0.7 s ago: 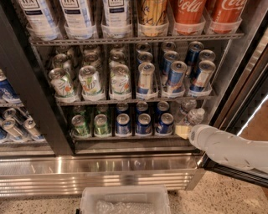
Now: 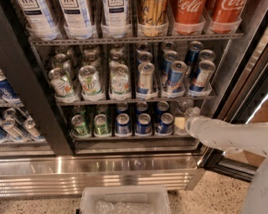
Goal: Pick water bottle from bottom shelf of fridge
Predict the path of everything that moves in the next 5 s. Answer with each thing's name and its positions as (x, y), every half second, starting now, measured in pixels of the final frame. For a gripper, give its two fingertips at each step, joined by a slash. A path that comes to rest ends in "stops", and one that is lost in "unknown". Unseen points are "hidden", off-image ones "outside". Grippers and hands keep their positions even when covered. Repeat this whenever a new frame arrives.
robot gripper: (175, 122)/(188, 118) (175, 120)/(189, 117) (175, 118)/(189, 115) (176, 116)/(189, 115) (178, 116)/(190, 115) stops

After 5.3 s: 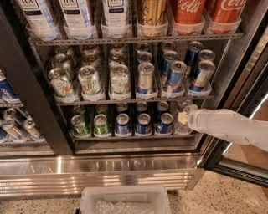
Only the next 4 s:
clear plastic water bottle: (186, 120) (185, 118) (185, 118) (184, 119) (186, 122) (186, 132) (186, 142) (182, 146) (177, 153)
robot gripper: (178, 117)/(189, 115) (177, 113)/(189, 113) (177, 113)/(189, 112) (177, 113)/(189, 113) (178, 118)/(190, 117) (178, 127)/(190, 126) (178, 137)/(190, 135) (174, 142)/(186, 141) (169, 150)/(181, 148)

